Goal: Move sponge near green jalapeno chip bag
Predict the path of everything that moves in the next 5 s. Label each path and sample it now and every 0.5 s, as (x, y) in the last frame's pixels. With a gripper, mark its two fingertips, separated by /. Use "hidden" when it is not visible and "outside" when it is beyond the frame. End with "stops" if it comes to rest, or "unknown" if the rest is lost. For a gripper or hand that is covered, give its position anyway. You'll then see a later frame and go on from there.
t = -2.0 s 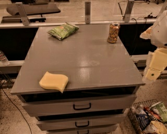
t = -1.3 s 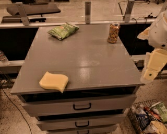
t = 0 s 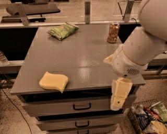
robot gripper: (115, 108)/(104, 61) (109, 110)/(100, 62) (94, 113)/(87, 63) (69, 113)/(68, 65) (49, 111)/(53, 64) (45, 105)/(49, 62) (45, 99)/(48, 64) (47, 93)/(50, 71) (48, 91)/(51, 75) stops

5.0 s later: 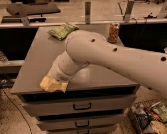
yellow sponge: (55, 82) (51, 65) (44, 44) (42, 32) (52, 32) (61, 32) (69, 35) (72, 37) (75, 38) stops
robot gripper: (49, 91)/(51, 75) (45, 73)/(47, 56) (39, 53)/(41, 36) (38, 41)/(40, 23) (48, 39)/(49, 23) (57, 39)/(59, 24) (66, 40)/(68, 29) (69, 42)/(71, 31) (72, 42)/(74, 32) (71, 43)/(73, 29) (70, 45)/(71, 23)

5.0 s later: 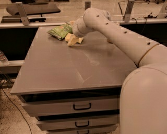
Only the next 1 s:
robot gripper: (70, 45)/(71, 23) (70, 44)/(72, 15) (71, 44)/(72, 8)

